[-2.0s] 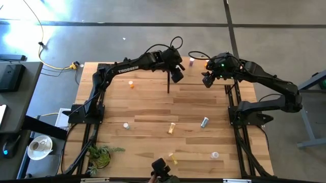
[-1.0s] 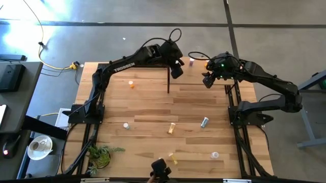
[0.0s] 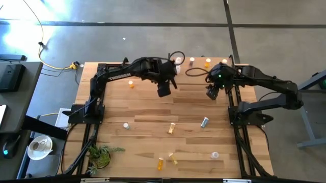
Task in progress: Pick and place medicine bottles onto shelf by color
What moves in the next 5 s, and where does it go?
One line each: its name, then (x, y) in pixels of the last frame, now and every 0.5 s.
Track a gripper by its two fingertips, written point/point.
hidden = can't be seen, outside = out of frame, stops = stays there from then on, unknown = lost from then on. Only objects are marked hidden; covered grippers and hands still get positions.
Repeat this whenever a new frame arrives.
robot's left gripper: (163, 77)/(165, 83) (154, 92)/(156, 98) (143, 97)/(145, 103) (148, 101)/(150, 107) (153, 100)/(155, 106) stops
robot's right gripper: (206, 88)/(209, 83) (206, 95)/(209, 89) (203, 98)/(206, 92) (206, 104)/(210, 100) (208, 113)/(213, 111) (205, 119)/(210, 119) (204, 122)/(209, 121) (202, 123)/(207, 123) (201, 125)/(207, 124) (203, 125)/(206, 124) (196, 123)/(198, 122)

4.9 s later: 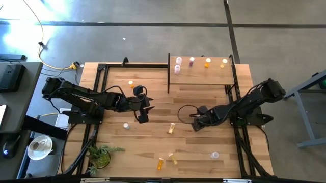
blue medicine bottle: hidden (185, 117) (178, 113) (171, 108) (167, 104) (166, 102) (164, 101) (164, 100) (163, 101) (163, 102) (167, 102)
robot's left gripper: (153, 100)/(154, 106) (153, 99)/(155, 107) (161, 102)/(161, 111) (166, 102)/(165, 111) (167, 97)/(167, 107) (167, 98)/(166, 108) (167, 100)/(166, 105) (167, 99)/(167, 103) (166, 98)/(166, 102) (165, 104)/(165, 107) (169, 106)/(170, 109)
robot's right gripper: (199, 123)/(201, 122) (185, 122)/(187, 119) (175, 117)/(176, 113) (171, 110)/(171, 106) (166, 106)/(166, 102) (165, 105)/(165, 101) (164, 102)/(165, 98) (165, 102)/(166, 96) (172, 103)/(173, 95) (171, 107)/(171, 98) (169, 109)/(168, 101)

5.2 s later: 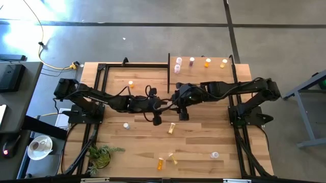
blue medicine bottle: (169, 102) (169, 102) (169, 102) (172, 100) (174, 98) (185, 90) (196, 80) (195, 74) (193, 71) stops
robot's left gripper: (170, 104)/(171, 107) (171, 103)/(172, 106) (172, 102)/(172, 106) (171, 100)/(172, 104) (170, 97)/(172, 105) (168, 95)/(169, 103) (161, 91)/(162, 100) stops
robot's right gripper: (170, 109)/(169, 101) (170, 107)/(170, 99) (169, 105)/(169, 100) (170, 104)/(170, 100) (172, 101)/(172, 97) (184, 90)/(185, 86) (196, 80)/(197, 77) (193, 72)/(195, 69) (190, 71)/(192, 68) stops

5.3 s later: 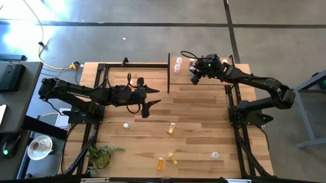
orange medicine bottle: (131, 84) (131, 84) hidden hidden hidden hidden hidden hidden hidden (154, 106) (156, 107)
robot's left gripper: (160, 92)/(161, 100) (159, 93)/(160, 101) (146, 88)/(149, 94) (137, 87)/(142, 91) (132, 89)/(138, 91) (129, 87)/(135, 88) (129, 85)/(135, 86) (131, 86)/(133, 86) (141, 91)/(143, 93) (155, 103)/(156, 106) (159, 107)/(160, 110)
robot's right gripper: (190, 70)/(192, 67) (189, 70)/(193, 65) (191, 71)/(194, 66) (188, 80)/(191, 74) (188, 80)/(191, 74) (188, 80)/(191, 74) (188, 80)/(191, 74) (188, 80)/(191, 74) (187, 83)/(190, 77) (184, 97)/(185, 90) (176, 109)/(176, 102)

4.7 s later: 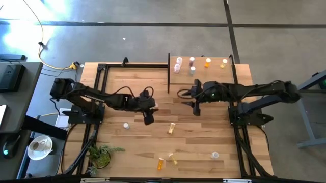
orange medicine bottle: (154, 106) (156, 107) (159, 108) hidden hidden hidden hidden (166, 102) (180, 89) (193, 78) (203, 73)
robot's left gripper: (158, 107)/(158, 110) (159, 106)/(160, 109) (164, 108)/(164, 111) (167, 107)/(167, 110) (168, 104)/(168, 107) (169, 103)/(170, 106) (169, 102)/(170, 105) (169, 101)/(170, 106) (167, 99)/(168, 105) stops
robot's right gripper: (181, 102)/(182, 96) (172, 111)/(172, 104) (167, 112)/(167, 105) (165, 110)/(165, 103) (164, 107)/(164, 100) (164, 106)/(164, 100) (164, 105)/(164, 101) (165, 103)/(165, 99) (175, 92)/(176, 88) (192, 78)/(194, 73) (202, 71)/(205, 68)

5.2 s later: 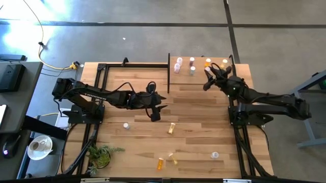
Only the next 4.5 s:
robot's left gripper: (166, 99)/(167, 105) (166, 99)/(167, 105) (166, 99)/(167, 105) (166, 99)/(167, 105) (166, 99)/(167, 105) (166, 100)/(167, 106) (164, 108)/(165, 113) (165, 115)/(167, 120) (167, 120)/(169, 125) (168, 125)/(170, 130)

